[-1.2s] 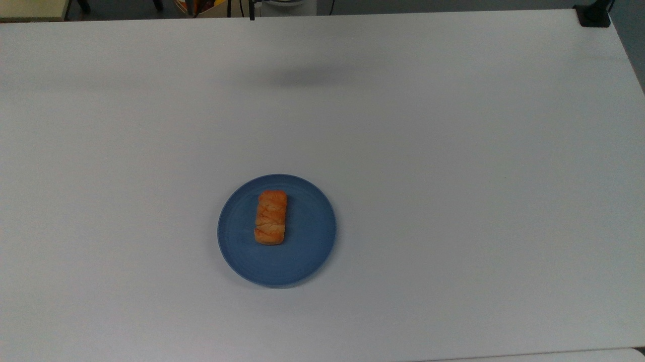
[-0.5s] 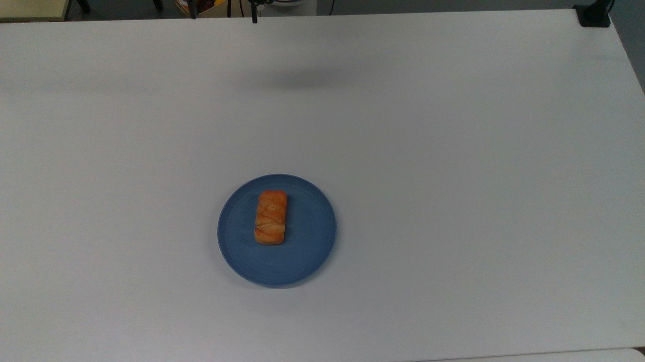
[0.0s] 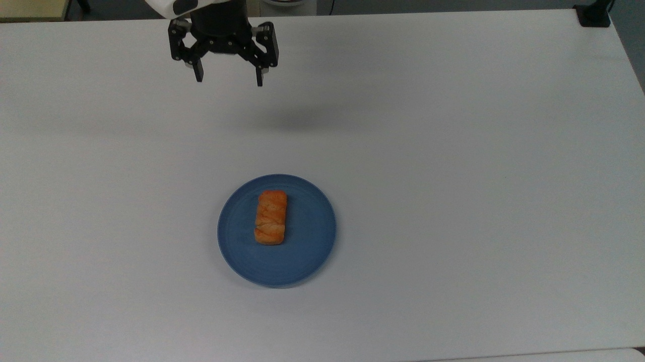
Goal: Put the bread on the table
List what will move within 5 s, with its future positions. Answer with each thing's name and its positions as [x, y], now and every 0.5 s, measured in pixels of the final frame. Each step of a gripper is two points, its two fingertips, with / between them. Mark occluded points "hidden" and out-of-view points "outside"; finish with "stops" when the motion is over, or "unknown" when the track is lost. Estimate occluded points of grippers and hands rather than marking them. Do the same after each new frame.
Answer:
orange bread pastry: [271, 217] [271, 217] [271, 217] [271, 217] [273, 218] [282, 210] [303, 158] [327, 99] [323, 87] stops
gripper: [203, 80]/[257, 84] [215, 148]/[265, 155] [244, 196]/[291, 201] [249, 213]/[294, 217] [258, 219]/[286, 222] [270, 221]/[287, 223] [298, 161]/[315, 161] [320, 91]/[336, 90] [311, 86]/[332, 84] [301, 79]/[341, 77] [265, 70]/[312, 74]

